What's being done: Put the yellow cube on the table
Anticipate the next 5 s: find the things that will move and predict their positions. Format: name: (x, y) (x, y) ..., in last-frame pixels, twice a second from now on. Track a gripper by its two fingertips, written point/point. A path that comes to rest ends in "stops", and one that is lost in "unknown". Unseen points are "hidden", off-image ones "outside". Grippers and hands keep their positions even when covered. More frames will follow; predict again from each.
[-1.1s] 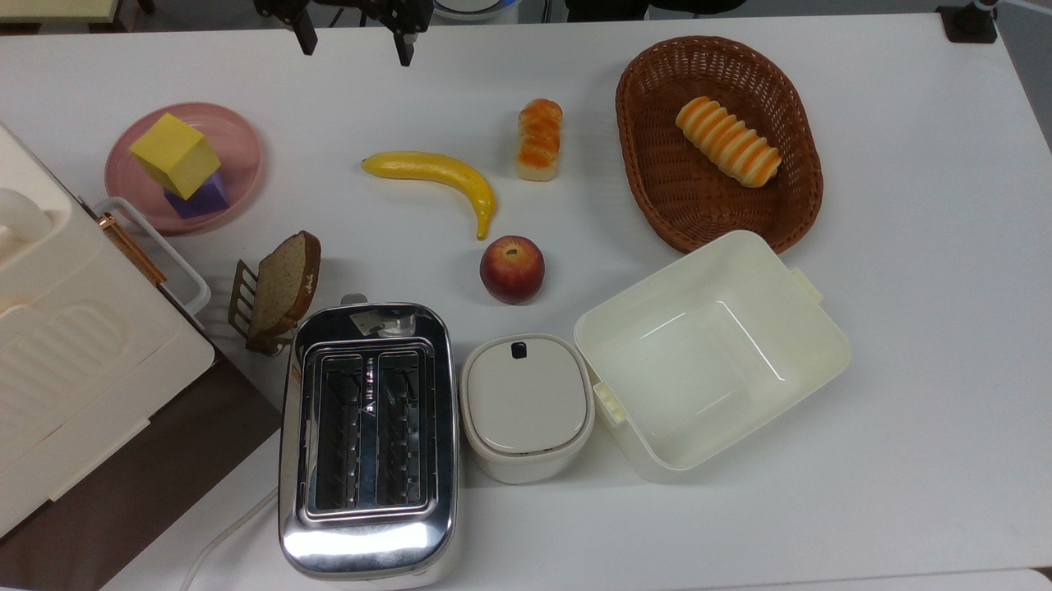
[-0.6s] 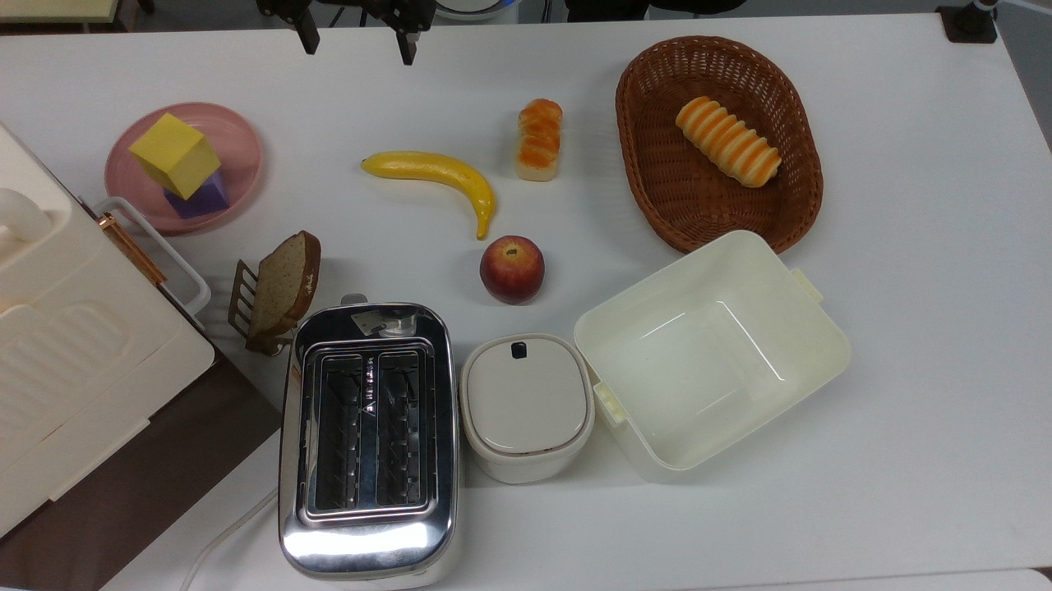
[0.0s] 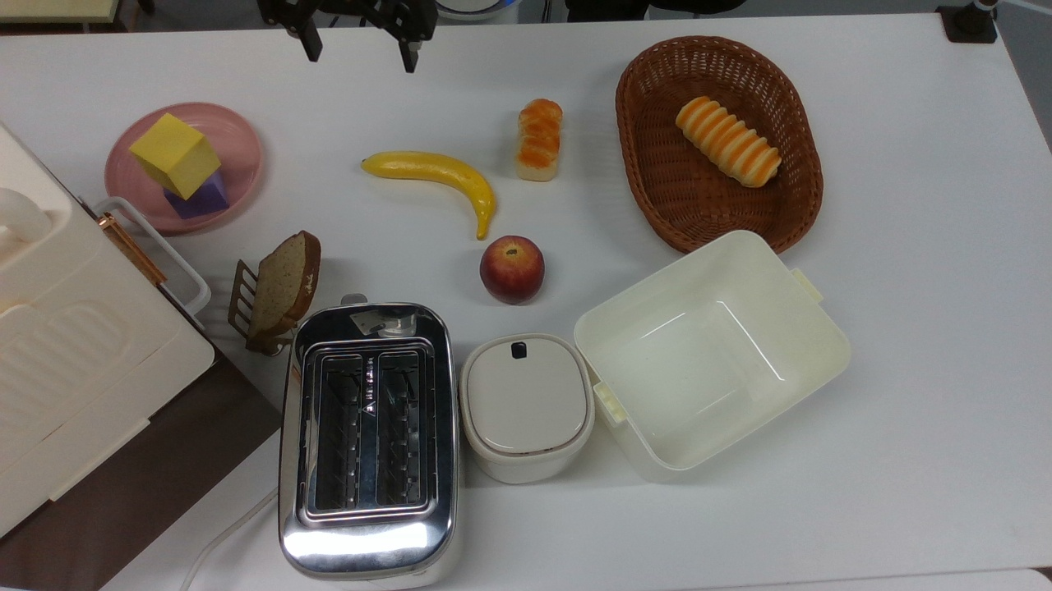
gripper: (320, 55)/(407, 65) (245, 14)/(325, 32) (193, 30)/(259, 56) (158, 78)/(218, 106) (153, 113)/(209, 142) (153, 116)/(208, 145) (146, 123)/(199, 153) (148, 131)/(200, 161) (146, 130)/(198, 160) stops

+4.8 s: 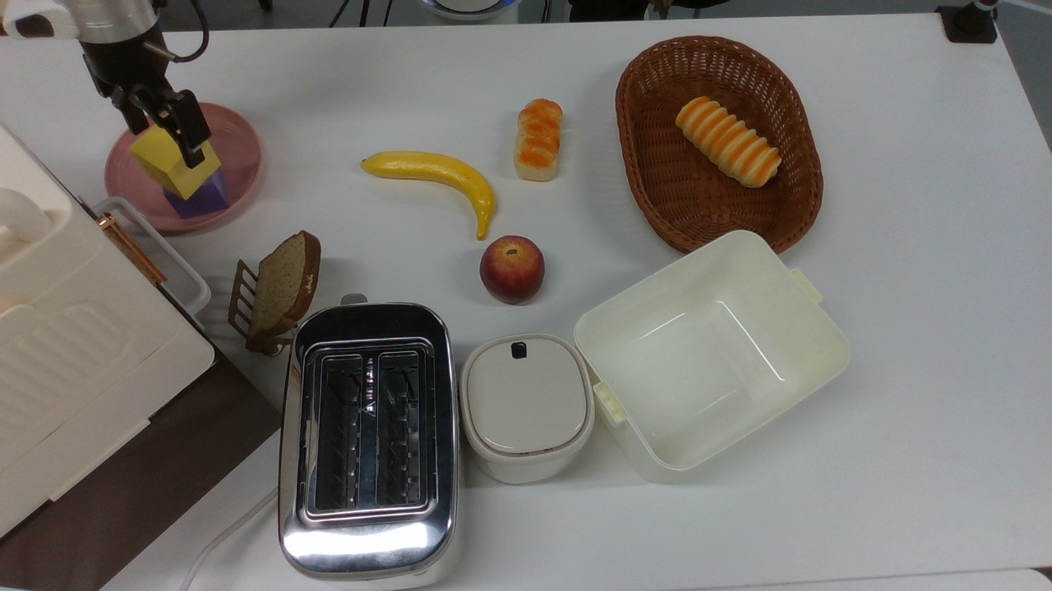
yellow cube: (174, 156) (174, 156) (174, 156) (174, 156) (174, 157) (171, 155) (211, 147) (336, 179) (387, 198) (392, 230) (373, 212)
gripper: (141, 134)/(193, 165) (146, 140)/(198, 171) (146, 140)/(198, 171) (146, 140)/(198, 171) (156, 152)/(188, 169) (152, 150)/(185, 166) (188, 138)/(225, 152) (318, 171)/(357, 183) (363, 192)/(403, 204) (348, 189)/(411, 209) (333, 164)/(404, 188)

